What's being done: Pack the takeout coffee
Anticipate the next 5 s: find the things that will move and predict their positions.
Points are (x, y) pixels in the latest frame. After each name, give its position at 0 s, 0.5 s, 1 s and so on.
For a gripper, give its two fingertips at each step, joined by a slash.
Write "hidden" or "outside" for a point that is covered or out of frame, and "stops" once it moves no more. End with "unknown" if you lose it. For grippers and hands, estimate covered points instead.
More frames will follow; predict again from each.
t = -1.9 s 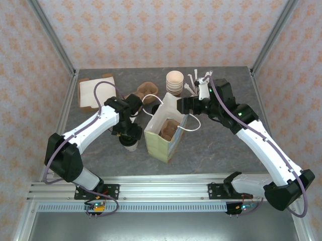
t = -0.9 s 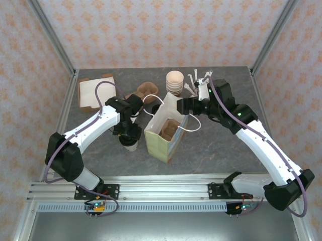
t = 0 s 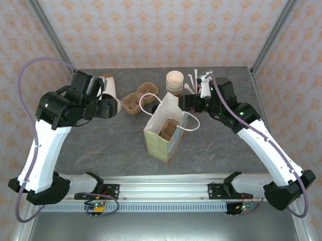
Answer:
white coffee cup with black lid: (112, 106) (136, 110) (161, 113) (167, 123) (162, 129) (161, 131) (160, 132) (158, 133) (156, 134) stops
robot's left gripper: (97, 105)/(112, 106) (126, 98)/(140, 104) (151, 107)/(164, 115) (160, 115)/(172, 121) (155, 120)/(168, 125) (155, 124)/(168, 129) (155, 124)/(167, 129) (152, 129)/(164, 135) (150, 131)/(162, 137) stops
robot's right gripper: (180, 99)/(196, 97) (185, 99)/(202, 98) (198, 95)/(216, 96) (200, 101)/(218, 101) (199, 104)/(217, 104) (198, 103)/(216, 104) (198, 104)/(215, 105) (198, 105)/(215, 106) stops

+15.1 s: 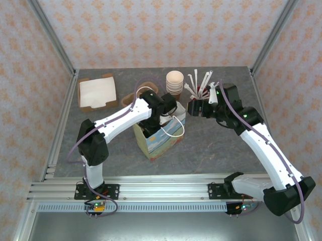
robot's left gripper: (148, 131)/(156, 140) (148, 131)/(156, 140) (149, 132)/(157, 140) (148, 133)/(157, 141) (149, 133)/(157, 141) (148, 132)/(158, 141) (150, 129)/(161, 139) (151, 124)/(163, 134) (152, 117)/(166, 128) (151, 109)/(165, 121) (125, 83)/(144, 88)
robot's right gripper: (190, 106)/(205, 107) (190, 106)/(205, 107) (190, 106)/(205, 107) (189, 107)/(205, 107) (189, 107)/(205, 107) (189, 107)/(205, 108) (189, 107)/(205, 108) (189, 107)/(205, 108) (189, 106)/(205, 107) (190, 105)/(205, 106) (192, 97)/(208, 98)

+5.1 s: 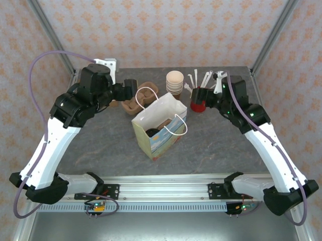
paper-wrapped straw: (208, 90) (208, 90) (208, 89) (208, 84) (208, 80) (201, 83) (184, 98) (174, 107) hidden hidden hidden
robot's left gripper: (114, 82)/(133, 83) (113, 82)/(132, 80) (114, 83)/(134, 81) (114, 83)/(133, 81) (114, 84)/(134, 83) (111, 89)/(130, 88) (104, 91)/(124, 90) (104, 92)/(123, 91) (93, 99)/(111, 95) (83, 107)/(96, 99) (84, 100)/(97, 94)
robot's right gripper: (195, 92)/(212, 93) (197, 85)/(208, 87) (199, 89)/(204, 90) (203, 89)/(204, 89) (213, 81)/(213, 81) (205, 83)/(205, 83) (186, 99)/(186, 99) (177, 101)/(179, 101) (176, 94)/(186, 92) (183, 94)/(195, 92) (185, 92)/(198, 89)

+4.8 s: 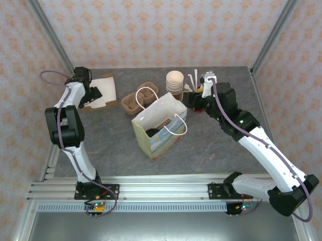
white paper napkin: (98, 92) (99, 92) (100, 92) (100, 91) (100, 90) (97, 87) (100, 81) (111, 69) (135, 75) (154, 99) (155, 105)
robot's left gripper: (84, 104)/(96, 97) (83, 102)/(95, 96) (87, 102)/(96, 98) (91, 101)/(95, 99) (91, 95)/(92, 95) (87, 87)/(87, 87) (81, 79)/(81, 79) (84, 62)/(84, 62) (122, 84)/(122, 84) (139, 100)/(139, 100) (143, 103)/(143, 103)
robot's right gripper: (185, 93)/(198, 91) (186, 91)/(199, 89) (184, 92)/(197, 90) (184, 92)/(197, 90) (184, 92)/(196, 90) (183, 92)/(196, 91) (183, 92)/(195, 91) (184, 92)/(197, 90) (196, 91)/(210, 92) (200, 92)/(214, 93) (200, 93)/(214, 94)

